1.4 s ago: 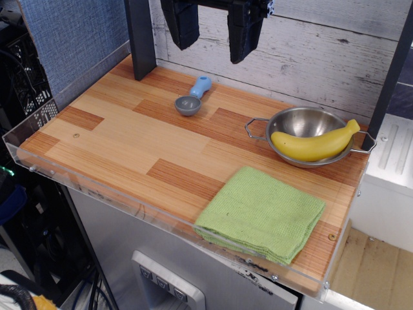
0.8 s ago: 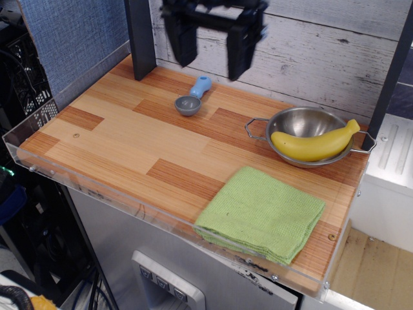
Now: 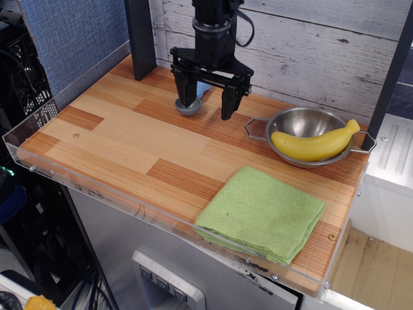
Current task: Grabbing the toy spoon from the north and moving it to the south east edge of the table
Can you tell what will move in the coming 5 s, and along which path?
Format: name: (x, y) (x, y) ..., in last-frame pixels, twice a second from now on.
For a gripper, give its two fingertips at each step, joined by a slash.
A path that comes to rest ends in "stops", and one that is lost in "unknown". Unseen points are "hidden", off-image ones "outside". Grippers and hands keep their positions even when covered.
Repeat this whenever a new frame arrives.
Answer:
gray toy spoon with blue handle: (193, 97) (193, 97) (193, 97) (192, 95) (187, 82) (215, 51) (249, 88) (256, 165) (251, 196) (249, 204) (249, 205)
black robot gripper: (187, 107)/(226, 119) (168, 91)/(207, 103) (160, 96)/(198, 107) (169, 106)/(202, 114) (168, 99)/(200, 104) (191, 72)/(228, 77) (220, 110)/(264, 120) (227, 182)/(272, 200) (222, 213)/(265, 232) (223, 209)/(269, 230) (220, 187)/(274, 209)

